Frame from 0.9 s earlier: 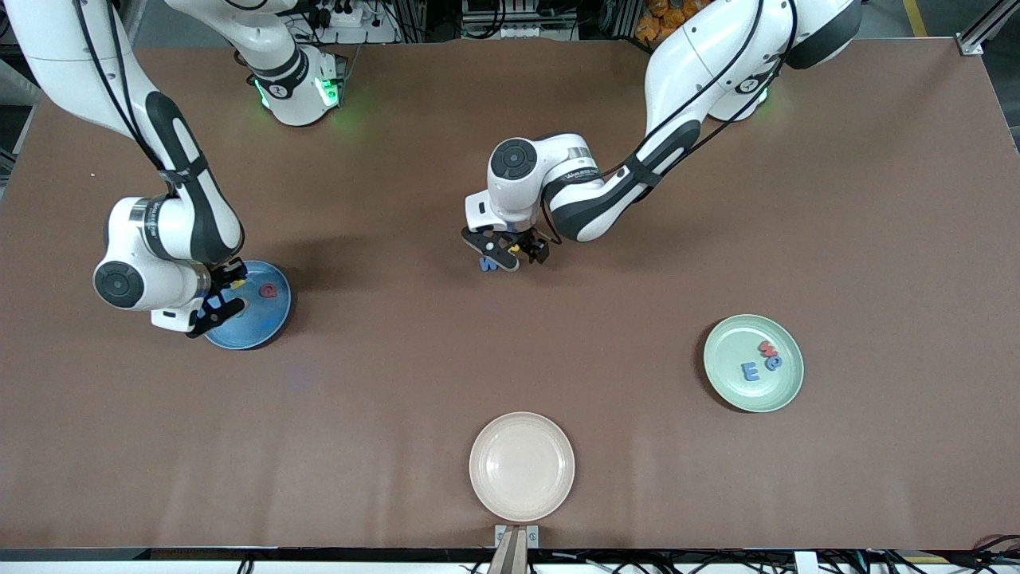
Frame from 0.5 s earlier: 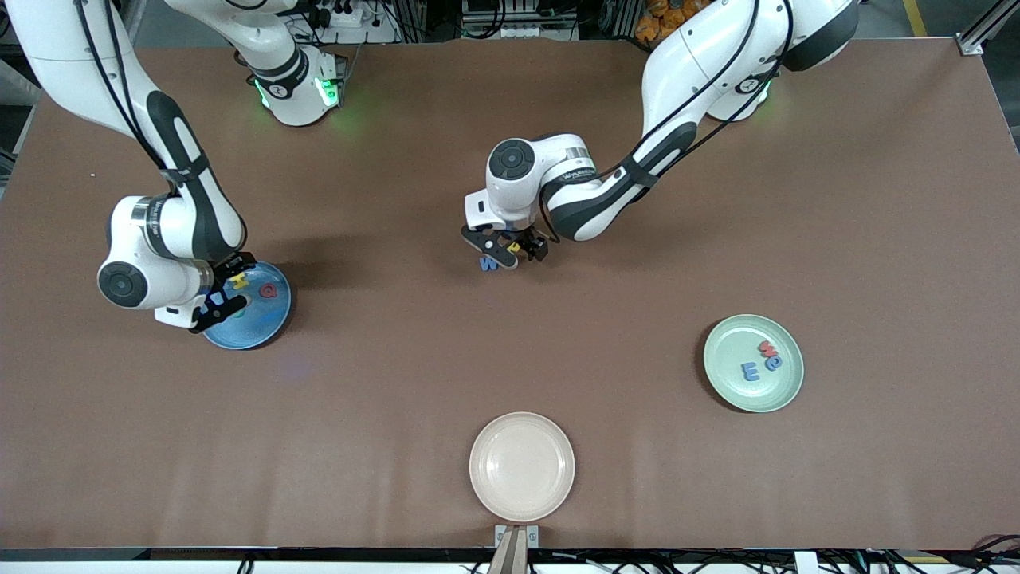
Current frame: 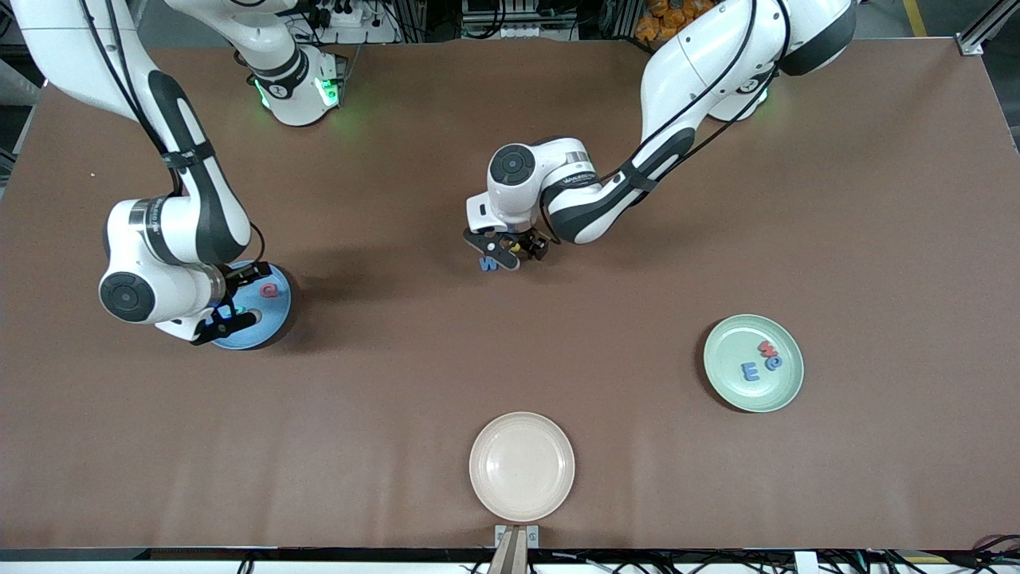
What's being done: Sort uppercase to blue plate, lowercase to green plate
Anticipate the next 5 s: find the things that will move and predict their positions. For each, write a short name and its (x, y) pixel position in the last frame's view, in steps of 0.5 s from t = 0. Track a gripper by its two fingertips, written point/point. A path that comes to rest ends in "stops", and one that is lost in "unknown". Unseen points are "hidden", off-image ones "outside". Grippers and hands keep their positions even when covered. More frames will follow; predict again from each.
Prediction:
yellow lowercase letter: (513, 249) (513, 249) (513, 249) hidden hidden hidden (732, 351) stops
robot's left gripper: (502, 237)/(530, 255) (506, 239)/(529, 254) (511, 245)/(523, 253) (544, 259)/(554, 264) (661, 315)/(674, 315) (749, 343)/(762, 342) (743, 346)/(762, 346) (764, 359)/(814, 363) (819, 330)/(882, 330) (859, 263)/(928, 258) (876, 238)/(945, 231)
robot's right gripper: (232, 284)/(266, 272) (267, 281)/(301, 278) (315, 271)/(349, 272) (379, 260)/(412, 267) (427, 250)/(458, 259) (453, 246)/(485, 252) (464, 253)/(496, 258) (464, 258)/(497, 263) (468, 261)/(500, 264) (474, 261)/(500, 264) (477, 263)/(496, 265)

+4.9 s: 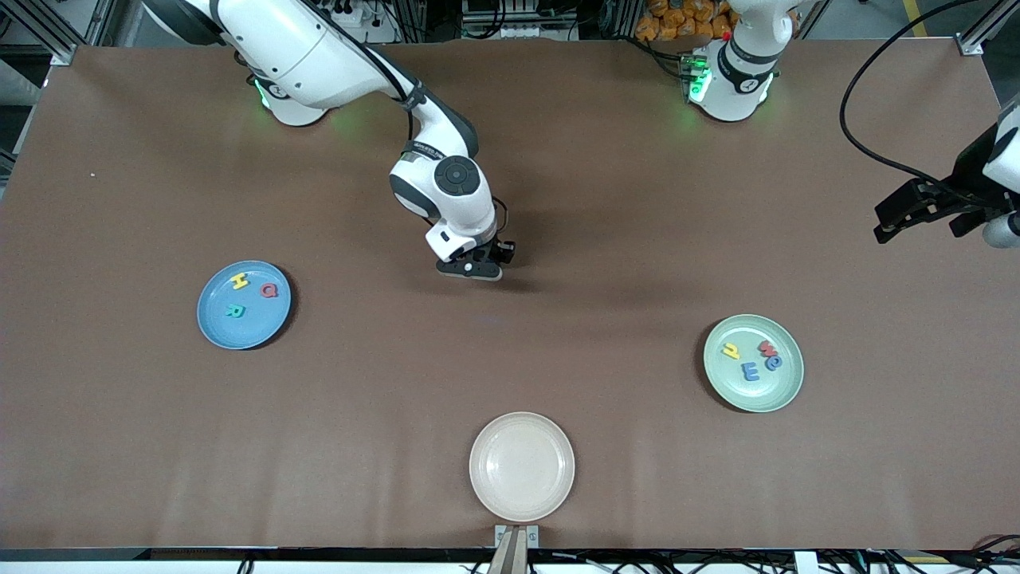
robot's left gripper: (880, 239)/(949, 232) (869, 238)/(937, 231) (861, 237)/(929, 231) (857, 227)/(924, 221) stops
robot's right gripper: (475, 263)/(498, 265) (478, 264)/(495, 266) (464, 277)/(482, 279) (428, 291)/(447, 291) (361, 301)/(380, 298) (274, 302)/(292, 295) (241, 279)/(257, 271) (239, 275)/(263, 263) (213, 286)/(244, 274) (159, 270)/(199, 261) (79, 223)/(140, 218)

